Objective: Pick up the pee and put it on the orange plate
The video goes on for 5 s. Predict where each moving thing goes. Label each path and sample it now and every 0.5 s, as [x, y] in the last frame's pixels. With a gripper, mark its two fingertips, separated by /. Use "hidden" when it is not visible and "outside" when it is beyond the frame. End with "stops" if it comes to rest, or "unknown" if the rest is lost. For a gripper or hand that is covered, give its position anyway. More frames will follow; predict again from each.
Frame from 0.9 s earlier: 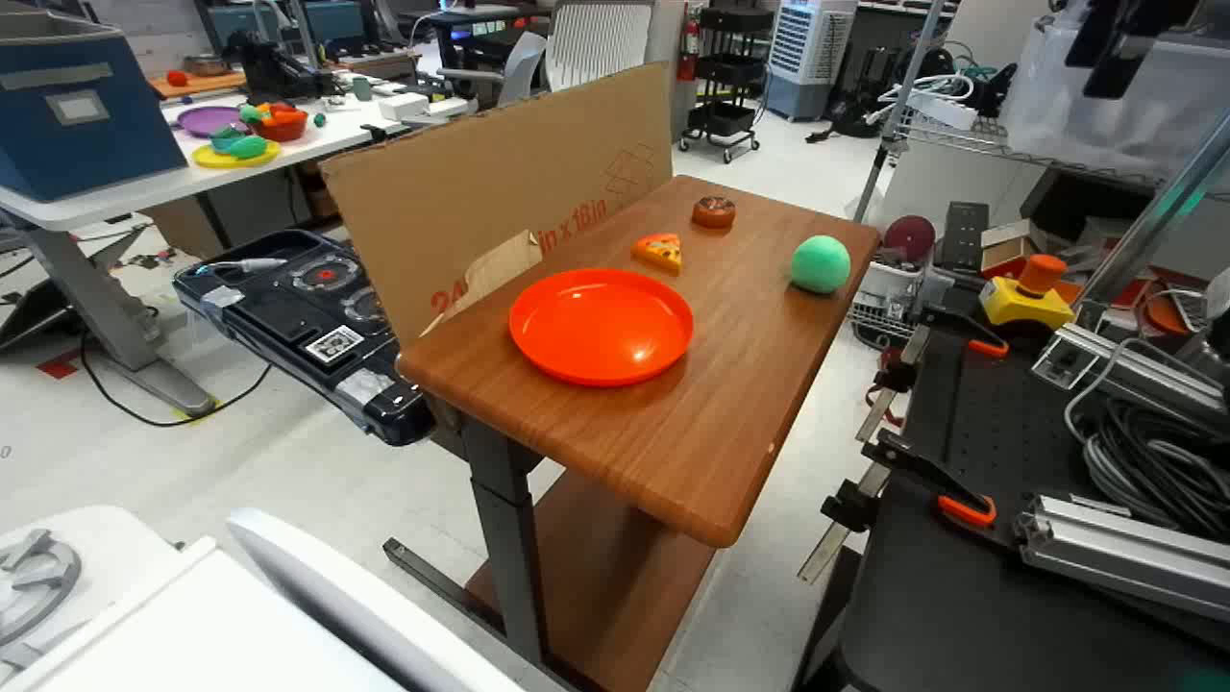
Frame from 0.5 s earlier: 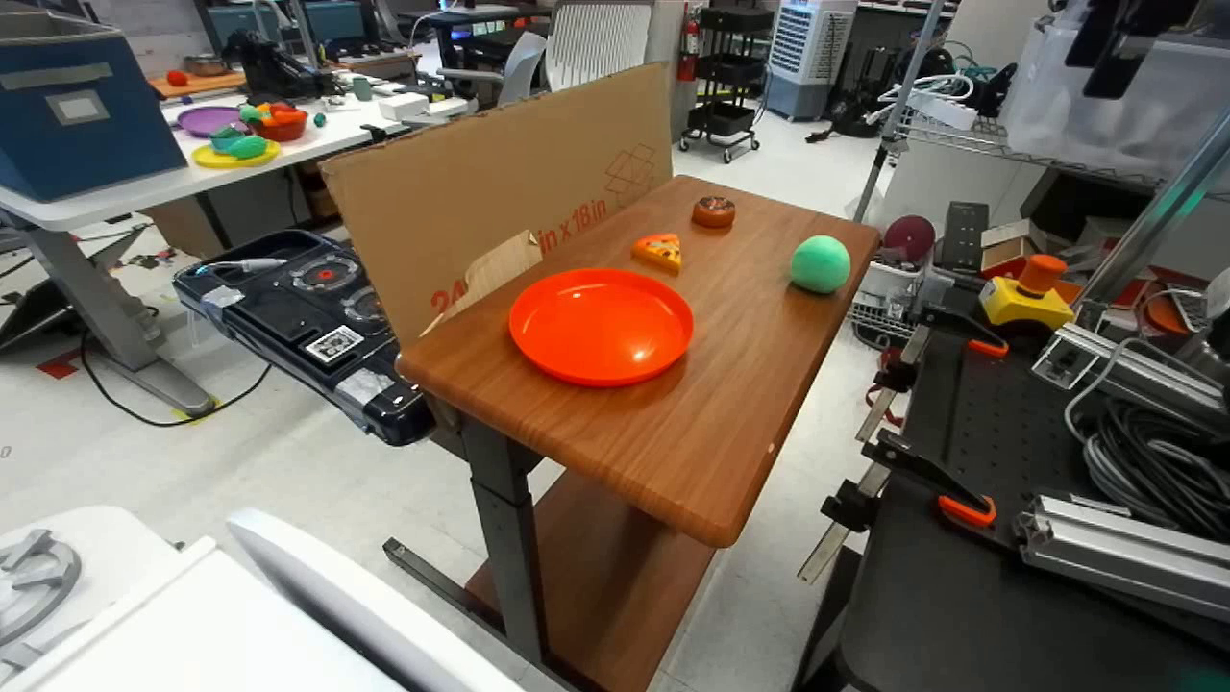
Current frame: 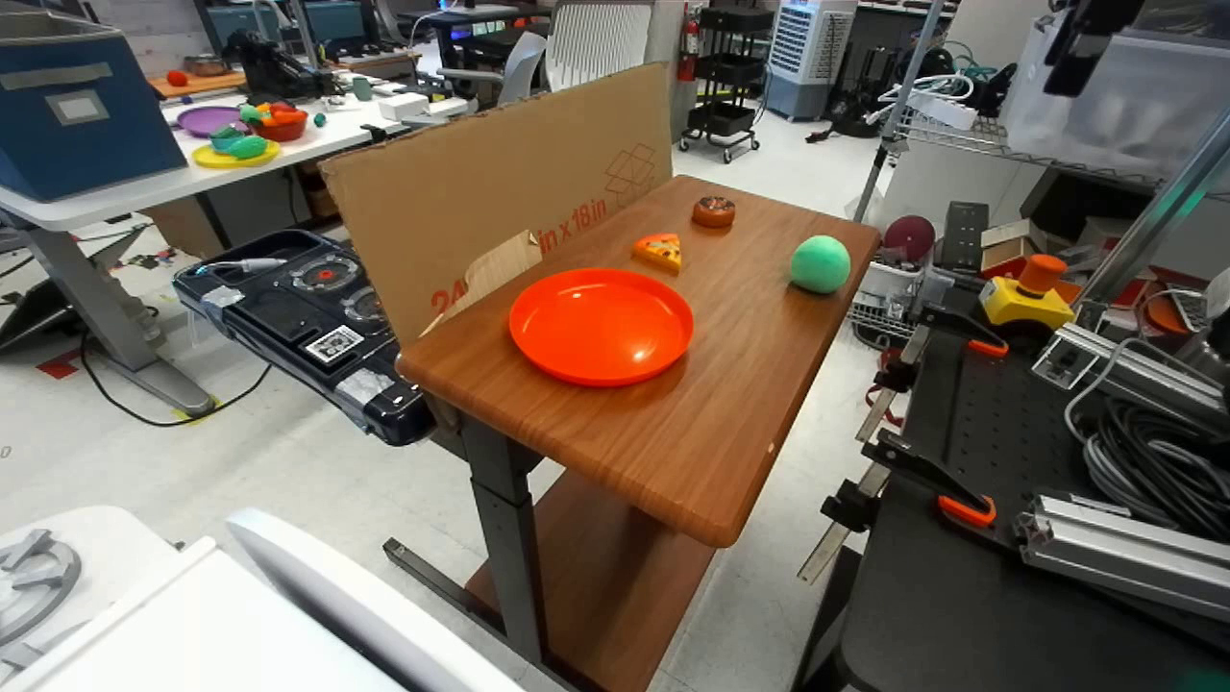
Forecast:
green plush ball: [819, 263] [819, 263] [819, 263] [819, 264] [816, 263] [779, 238] [707, 197] [652, 247] [627, 286] [629, 295] [627, 298]
gripper: [1061, 63]/[1063, 90] [934, 99]/[902, 121] [850, 184]/[815, 212] [824, 235]/[792, 268] [828, 267]/[803, 295] [784, 249]/[773, 260] [703, 209]/[689, 218] [649, 270]/[635, 282] [637, 283]/[607, 315] [648, 270]/[605, 318] [704, 259]/[664, 307]

